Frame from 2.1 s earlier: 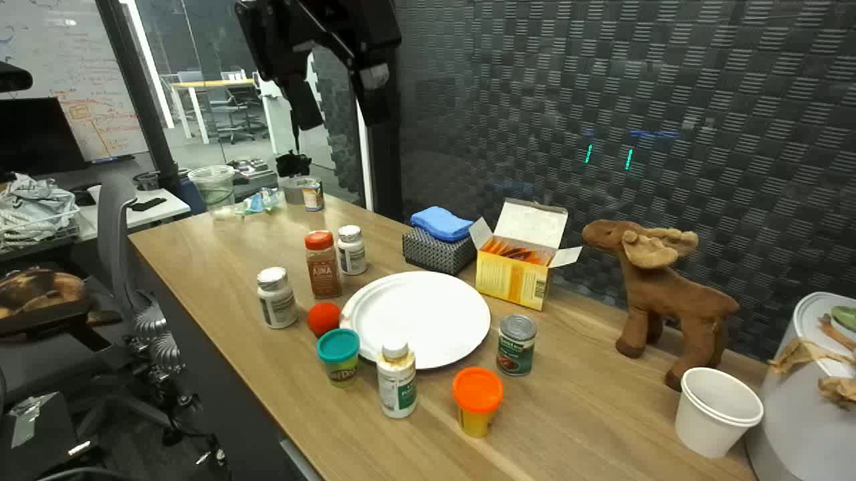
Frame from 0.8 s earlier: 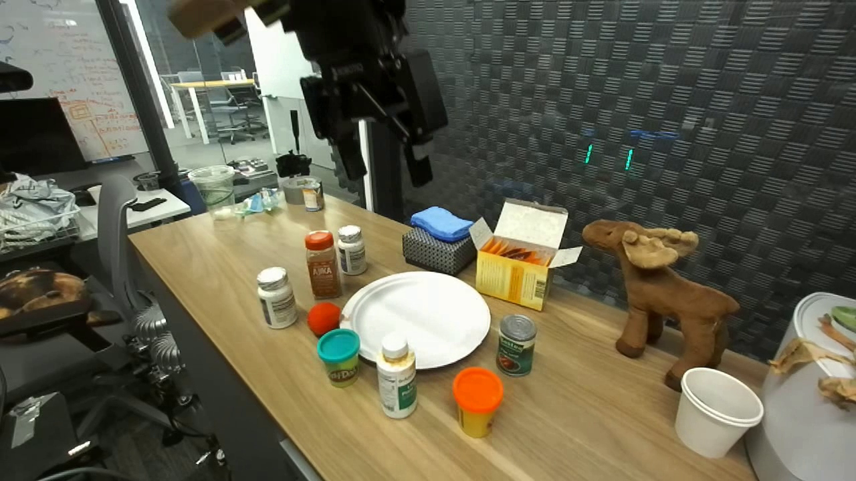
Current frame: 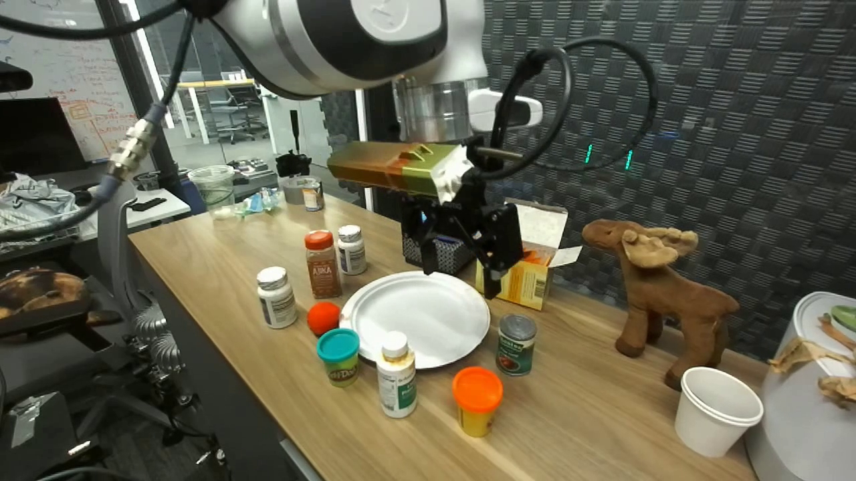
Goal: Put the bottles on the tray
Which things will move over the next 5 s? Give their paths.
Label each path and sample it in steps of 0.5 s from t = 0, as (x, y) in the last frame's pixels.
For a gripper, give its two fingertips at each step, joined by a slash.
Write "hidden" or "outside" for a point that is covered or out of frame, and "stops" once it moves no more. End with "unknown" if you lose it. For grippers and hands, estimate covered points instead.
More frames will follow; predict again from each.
small green-label tin can: (515, 345) (515, 345) (515, 345) (514, 345) (486, 311) (451, 268) (389, 263) (405, 274) (413, 278) (417, 279) (418, 282)
gripper: (492, 295)/(434, 275) (527, 326)/(470, 297) (549, 345)/(490, 313) (539, 354)/(495, 328) (547, 340)/(521, 325) (482, 264)/(458, 256) (402, 261)/(383, 255) (414, 271)/(395, 266) (432, 279)/(410, 272) (472, 262)/(428, 247) (444, 266)/(397, 243)

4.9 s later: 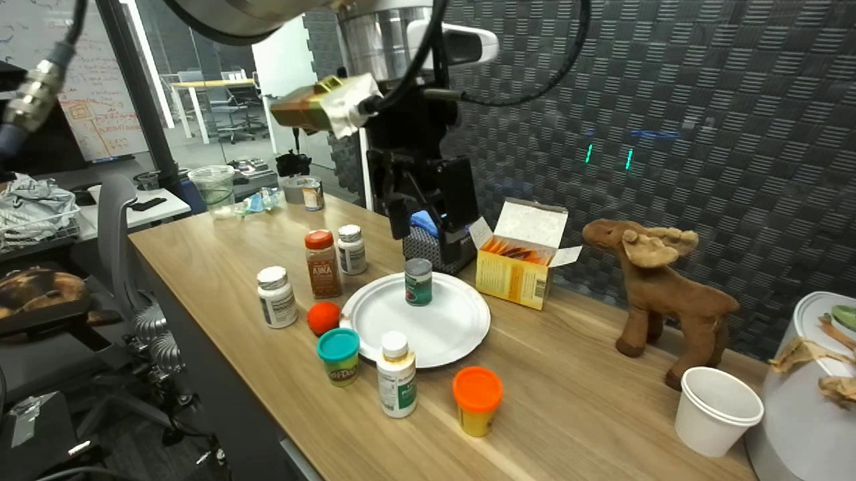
white bottle with green label: (396, 377) (396, 377) (396, 377) (397, 378) (398, 379) (399, 384) (414, 328) (422, 273) (425, 289) (439, 286) (446, 285)
gripper: (454, 261)/(406, 239) (390, 320)/(353, 279) (392, 337)/(357, 293) (393, 365)/(359, 319) (408, 365)/(385, 331) (412, 364)/(401, 348) (434, 294)/(420, 284) (431, 242)/(417, 238) (436, 268)/(424, 262) (449, 265)/(438, 258) (462, 270)/(450, 263)

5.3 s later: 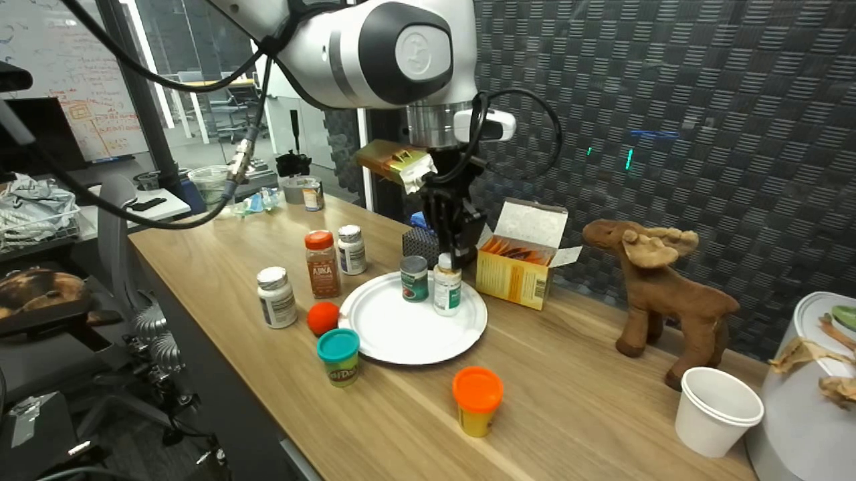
orange-lid Play-Doh tub: (477, 401) (477, 401) (477, 401) (477, 401) (477, 401) (479, 400) (479, 356) (432, 295) (414, 302) (430, 308) (449, 309)
gripper: (459, 268)/(448, 261) (479, 269)/(452, 253) (521, 307)/(479, 271) (507, 394)/(471, 334) (498, 420)/(465, 357) (492, 418)/(472, 379) (503, 376)/(480, 344) (448, 288)/(425, 272) (422, 305)/(400, 290) (445, 311)/(422, 296) (469, 313)/(445, 298)

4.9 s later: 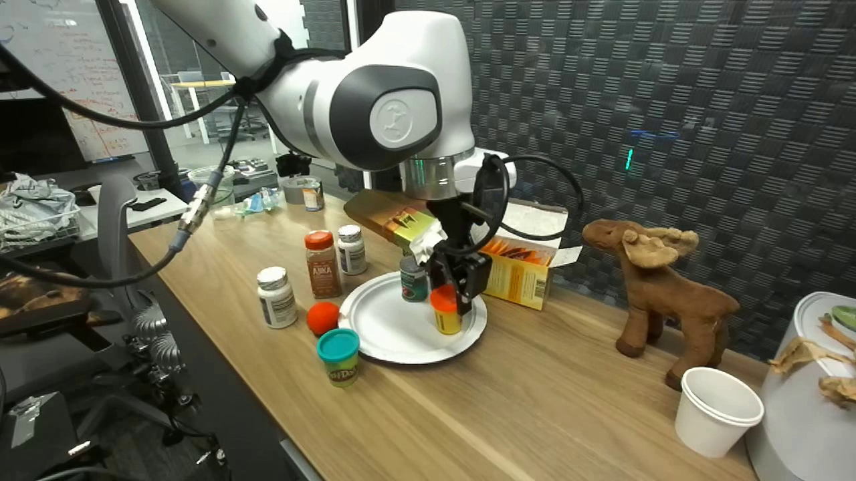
teal-lid Play-Doh tub: (340, 357) (340, 357) (340, 357) (340, 357) (340, 357) (340, 357) (341, 358) (347, 358) (366, 344) (385, 329) (402, 321)
gripper: (463, 312)/(440, 297) (484, 313)/(444, 287) (478, 288)/(434, 258) (400, 308)/(367, 268) (338, 353)/(321, 308) (329, 365)/(316, 322) (344, 373)/(335, 334) (350, 370)/(346, 342) (362, 310)/(355, 287) (380, 321)/(369, 301) (421, 329)/(408, 310)

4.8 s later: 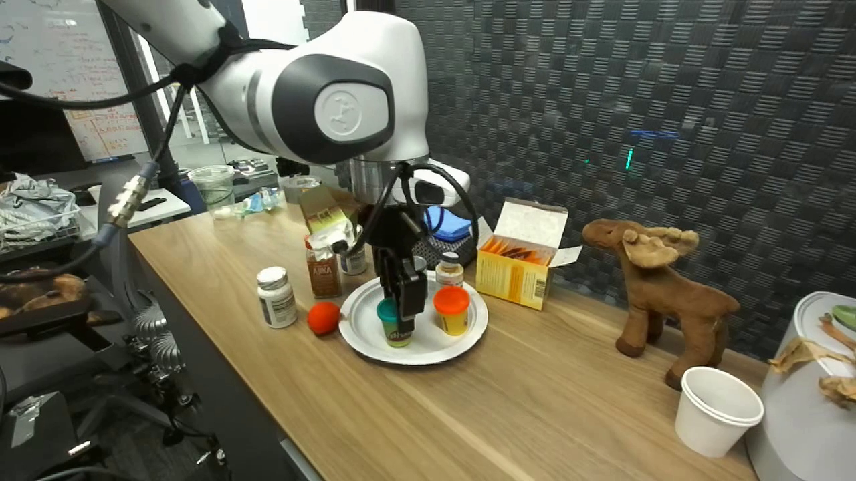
teal-lid Play-Doh tub: (396, 321) (411, 323) (425, 325) stops
gripper: (405, 331)/(393, 312) (434, 328)/(419, 309) (436, 333)/(421, 314) (445, 338)/(422, 312) (416, 262)/(388, 239) (344, 208)/(322, 190) (311, 220)/(287, 203) (316, 245)/(288, 227) (326, 251)/(297, 233) (338, 250)/(320, 241) (343, 243)/(326, 235)

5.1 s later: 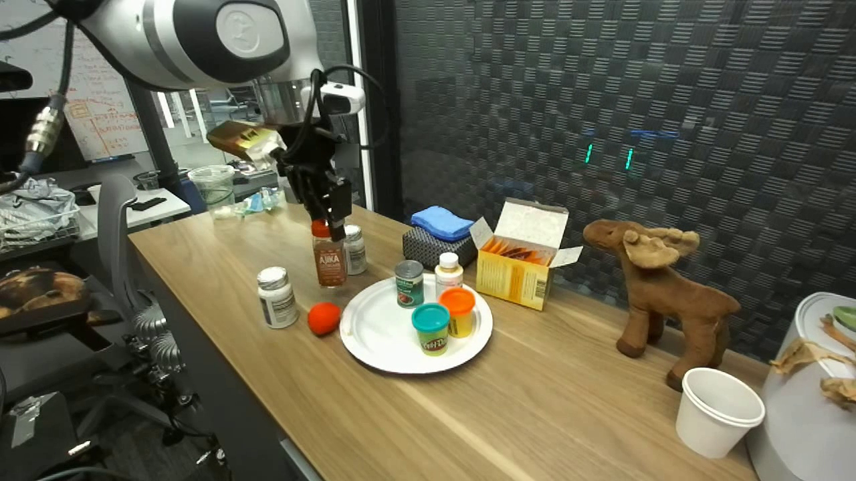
red-capped spice bottle: (329, 253) (347, 259) (368, 268) (391, 280) (414, 292) (421, 295) stops
gripper: (340, 239)/(324, 231) (353, 227)/(337, 218) (377, 279)/(363, 265) (399, 282)/(388, 267) (428, 282)/(416, 267) (429, 284)/(414, 264) (399, 221)/(376, 204) (344, 208)/(321, 194) (337, 225)/(312, 210) (356, 231)/(329, 217) (363, 238)/(337, 225)

